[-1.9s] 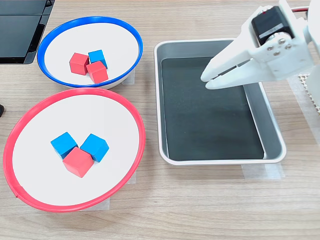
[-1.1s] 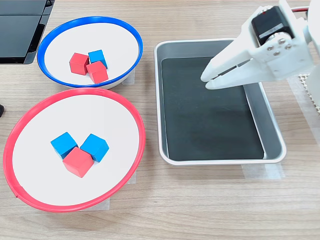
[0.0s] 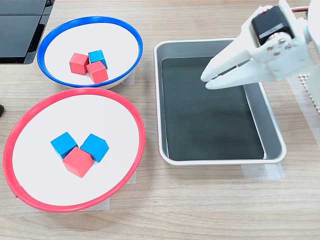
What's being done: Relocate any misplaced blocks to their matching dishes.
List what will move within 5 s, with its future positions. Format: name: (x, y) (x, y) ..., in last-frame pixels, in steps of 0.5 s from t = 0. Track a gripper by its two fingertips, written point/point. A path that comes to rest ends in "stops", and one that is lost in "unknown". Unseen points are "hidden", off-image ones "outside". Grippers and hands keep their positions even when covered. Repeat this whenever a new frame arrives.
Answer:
red cube: (98, 72) (98, 72) (98, 72) (98, 72) (98, 72) (98, 72) (98, 72) (98, 72) (98, 72) (100, 84) (102, 109)
white robot gripper: (202, 79)/(206, 86) (202, 79)/(206, 86) (202, 79)/(207, 86) (165, 36)/(172, 43) (98, 47)/(114, 49) (76, 53)/(100, 51) (86, 67)/(112, 57) (84, 76)/(110, 66) (86, 78)/(107, 67) (87, 91)/(107, 78) (88, 118)/(110, 103)

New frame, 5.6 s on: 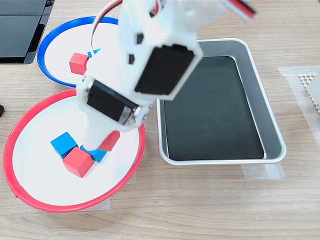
red cube: (106, 137) (104, 167) (96, 172) (90, 177) (90, 173) stops
blue cube: (65, 145) (65, 145) (65, 145) hidden (64, 143) (64, 143) (64, 143) (64, 148) (66, 146) (66, 147) (78, 108)
white robot gripper: (89, 149)/(113, 131) (88, 178)/(110, 159) (80, 183)/(104, 163) (70, 182)/(98, 160) (62, 152)/(93, 126) (69, 125)/(98, 99) (52, 137)/(82, 117) (42, 156)/(74, 136) (54, 160)/(77, 139) (55, 158)/(75, 140) (68, 118)/(87, 102)

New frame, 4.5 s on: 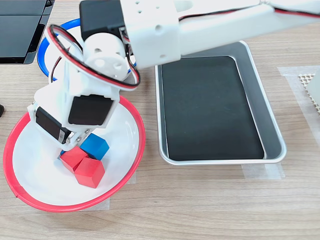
blue cube: (66, 147) (78, 108) (90, 69) (103, 53) (111, 66) (100, 73) (100, 74) (99, 74) (99, 74) (103, 71) (103, 70)
white robot gripper: (55, 158)/(75, 140) (68, 118)/(87, 102) (80, 79)/(98, 63) (96, 62)/(110, 47) (105, 76)/(115, 59) (95, 79)/(104, 61) (81, 63)/(94, 44) (76, 63)/(88, 43) (77, 75)/(86, 50) (81, 76)/(86, 52) (79, 71)/(86, 52)

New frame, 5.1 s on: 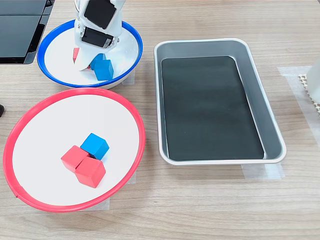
red cube: (82, 58) (76, 66) (69, 74) (65, 94) (63, 131) (64, 143) (65, 146) stops
white robot gripper: (78, 70)/(86, 52) (68, 77)/(81, 60) (57, 85)/(75, 68) (49, 104)/(72, 87) (45, 140)/(70, 124) (44, 150)/(71, 133) (54, 145)/(76, 124) (69, 130)/(82, 106) (86, 133)/(78, 106) (103, 153)/(83, 125) (114, 158)/(90, 129)

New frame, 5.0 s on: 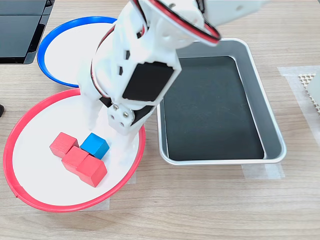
blue cube: (94, 146) (93, 146) (91, 145) (88, 144) (85, 142) (82, 140) (82, 140) (79, 136) (75, 132) (66, 91) (74, 42)
white robot gripper: (114, 158)/(90, 129) (106, 148)/(84, 123) (103, 149)/(79, 125) (100, 150)/(77, 128) (97, 150)/(76, 130) (93, 149)/(74, 131) (93, 150)/(74, 131) (87, 149)/(69, 128) (80, 148)/(65, 124) (66, 109)/(57, 84) (67, 57)/(73, 35)

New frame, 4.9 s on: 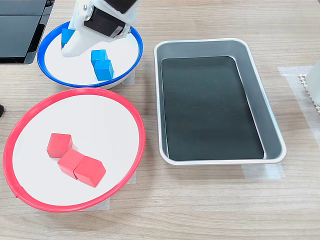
blue cube: (71, 40) (82, 53) (85, 54) (85, 61) (86, 64) stops
white robot gripper: (65, 55)/(70, 32) (76, 64)/(83, 46) (78, 65)/(87, 47) (77, 60)/(91, 42) (110, 49)/(122, 39) (166, 34)/(172, 38) (188, 41)/(193, 48) (202, 54)/(207, 61) (215, 67)/(221, 74) (215, 80)/(221, 87) (215, 84)/(221, 91)

